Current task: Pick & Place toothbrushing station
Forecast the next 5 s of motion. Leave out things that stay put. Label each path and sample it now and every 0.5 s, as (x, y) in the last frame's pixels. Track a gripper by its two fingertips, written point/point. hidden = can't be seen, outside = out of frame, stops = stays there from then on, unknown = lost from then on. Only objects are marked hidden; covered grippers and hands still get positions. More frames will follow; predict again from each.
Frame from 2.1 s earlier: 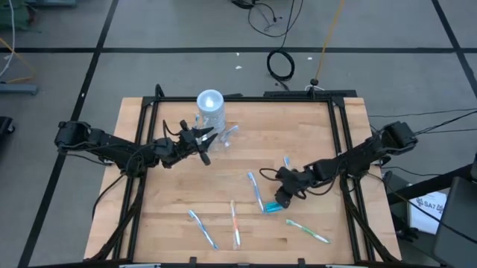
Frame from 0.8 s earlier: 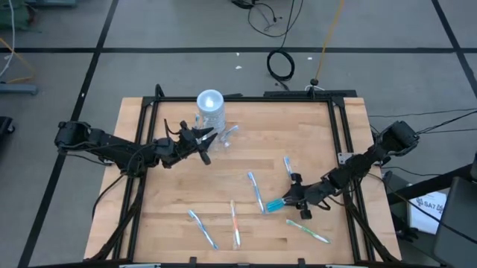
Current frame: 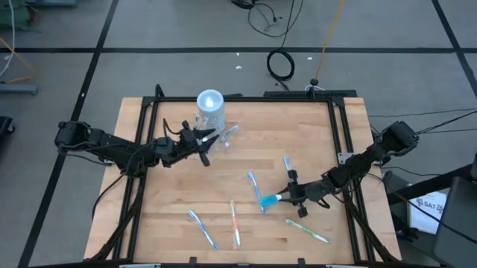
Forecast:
teal toothpaste tube: (273, 199) (249, 179) (240, 167) (239, 168) (238, 167) (238, 166) (237, 164) (234, 162) (225, 155) (214, 144) (203, 134)
robot's left gripper: (216, 131)/(219, 136) (220, 144)/(221, 151) (230, 149)/(230, 160) (238, 157)/(239, 167) (239, 159)/(240, 168) (242, 160)/(244, 169) (242, 161)/(243, 165) (241, 161)/(242, 165) (237, 157)/(237, 162) (218, 133)/(220, 138) (209, 127)/(213, 131)
robot's right gripper: (278, 199)/(277, 195) (254, 175)/(252, 172) (247, 164)/(244, 163) (242, 164)/(239, 164) (242, 162)/(239, 162) (242, 162)/(239, 162) (242, 162)/(239, 162) (242, 162)/(239, 161) (243, 156)/(241, 155) (246, 151)/(244, 148) (243, 155)/(242, 152)

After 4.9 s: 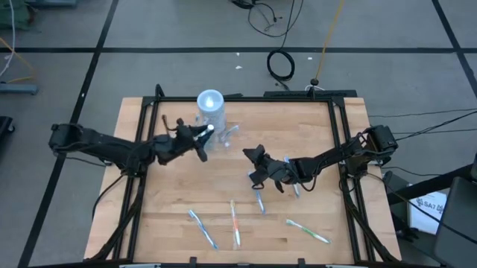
teal toothpaste tube: (203, 134) (206, 134) (206, 133) (206, 132) (211, 134) (214, 135) (215, 135) (214, 137) (214, 139) stops
robot's left gripper: (211, 127)/(214, 131) (212, 126)/(216, 130) (211, 126)/(214, 128) (209, 124)/(213, 127) (213, 127)/(218, 130) (215, 127)/(220, 129) (218, 128)/(222, 131) (220, 129)/(225, 132) (216, 125)/(225, 131) (212, 124)/(220, 132) (205, 128)/(211, 138)
robot's right gripper: (245, 153)/(243, 150) (240, 156)/(239, 152) (240, 156)/(239, 151) (239, 155)/(238, 151) (239, 155)/(238, 151) (239, 155)/(238, 151) (239, 155)/(238, 151) (239, 155)/(238, 151) (239, 155)/(238, 151) (237, 157)/(237, 151) (233, 163)/(235, 152)

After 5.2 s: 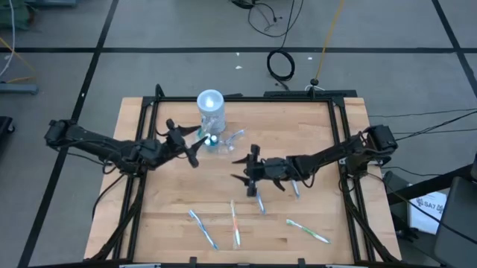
wrapped blue toothbrush: (256, 193) (257, 193) (258, 191) (256, 185) (247, 166) (241, 155) (240, 155) (239, 155) (239, 154) (238, 150) (231, 144)
robot's left gripper: (202, 126)/(208, 136) (199, 120)/(206, 129) (198, 116)/(206, 125) (198, 116)/(206, 125) (198, 116)/(206, 125) (214, 141)/(215, 153) (232, 150)/(231, 162) (234, 150)/(234, 160) (234, 153)/(234, 156) (234, 151)/(234, 152) (231, 146)/(231, 146)
robot's right gripper: (231, 173)/(232, 162) (246, 180)/(250, 172) (247, 179)/(252, 172) (245, 179)/(246, 177) (231, 167)/(231, 166) (229, 149)/(229, 148) (228, 155)/(228, 154) (228, 155)/(228, 153) (228, 153)/(228, 151) (228, 155)/(229, 147) (238, 145)/(242, 134)

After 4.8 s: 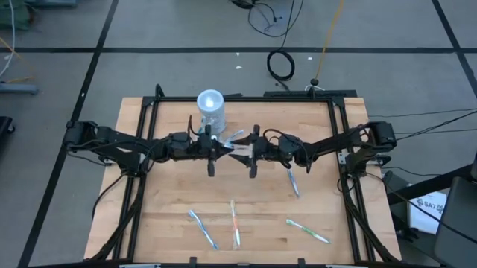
wrapped blue toothbrush: (238, 148) (221, 138) (211, 140) (213, 139) (213, 141) (214, 143) stops
robot's left gripper: (234, 148)/(234, 149) (219, 137)/(219, 138) (211, 136)/(211, 136) (217, 138)/(217, 139) (218, 136)/(220, 140) (215, 132)/(218, 139) (216, 148)/(217, 157) (214, 184)/(211, 193) (201, 212)/(201, 220) (193, 222)/(197, 227) (196, 215)/(201, 219)
robot's right gripper: (229, 154)/(230, 143) (253, 141)/(257, 131) (259, 141)/(262, 132) (259, 140)/(262, 132) (259, 137)/(263, 129) (259, 140)/(263, 131) (259, 143)/(263, 134) (259, 143)/(263, 134) (259, 140)/(263, 131) (261, 127)/(266, 119) (264, 116)/(270, 109)

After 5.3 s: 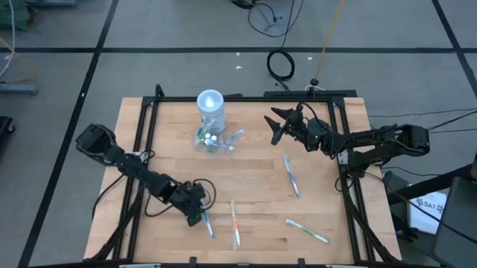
wrapped light blue toothbrush: (206, 217) (206, 215) (207, 214) (206, 208) (202, 196) (194, 169) (192, 135) (197, 127) (196, 130) (199, 132) (201, 134)
robot's left gripper: (201, 205)/(204, 212) (204, 189)/(207, 195) (200, 198)/(206, 201) (201, 192)/(207, 195) (206, 186)/(207, 186) (207, 165)/(207, 165) (188, 118)/(188, 118) (199, 115)/(199, 115) (195, 127)/(195, 127) (196, 129)/(199, 131) (196, 123)/(202, 129)
robot's right gripper: (264, 115)/(271, 108) (264, 115)/(271, 108) (264, 116)/(270, 109) (264, 116)/(270, 109) (264, 116)/(270, 109) (264, 116)/(270, 109) (264, 116)/(270, 109) (264, 116)/(270, 109) (264, 116)/(270, 109) (264, 116)/(270, 109) (259, 127)/(263, 118)

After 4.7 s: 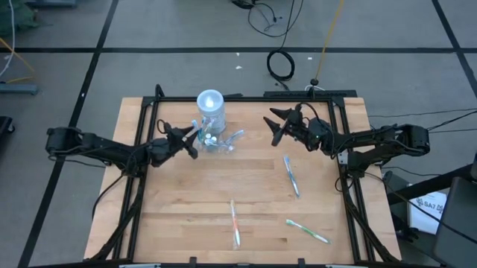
wrapped blue toothbrush: (291, 176) (291, 176) (291, 176) (291, 176) (290, 174) (289, 173) (288, 173) (276, 163) (266, 159) (258, 156) (258, 156)
robot's left gripper: (196, 127)/(200, 131) (196, 119)/(203, 125) (203, 122)/(209, 130) (205, 118)/(210, 126) (205, 118)/(210, 126) (205, 118)/(210, 126) (205, 117)/(210, 126) (205, 117)/(210, 125) (215, 136)/(217, 145) (236, 152)/(236, 162) (255, 149)/(255, 159)
robot's right gripper: (263, 117)/(269, 109) (257, 138)/(261, 128) (260, 157)/(264, 147) (280, 168)/(287, 163) (288, 166)/(295, 162) (283, 163)/(289, 159) (279, 163)/(282, 161) (266, 155)/(266, 155) (259, 150)/(259, 150) (249, 152)/(249, 152) (249, 151)/(249, 151)

